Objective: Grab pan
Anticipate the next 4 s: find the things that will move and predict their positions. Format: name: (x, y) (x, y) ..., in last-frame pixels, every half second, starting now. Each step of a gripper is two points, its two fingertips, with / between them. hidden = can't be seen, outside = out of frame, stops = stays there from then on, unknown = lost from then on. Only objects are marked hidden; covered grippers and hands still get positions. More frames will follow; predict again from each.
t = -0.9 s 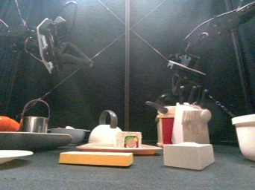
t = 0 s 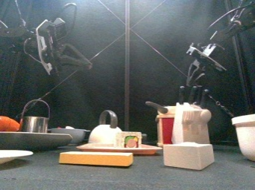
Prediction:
right gripper: (187, 86)/(190, 87) (188, 89)/(191, 90) (190, 92)/(192, 93) (183, 91)/(191, 95) (180, 94)/(191, 98) (179, 99)/(193, 103) (178, 104)/(193, 107) (178, 109)/(193, 113) (181, 111)/(191, 114)

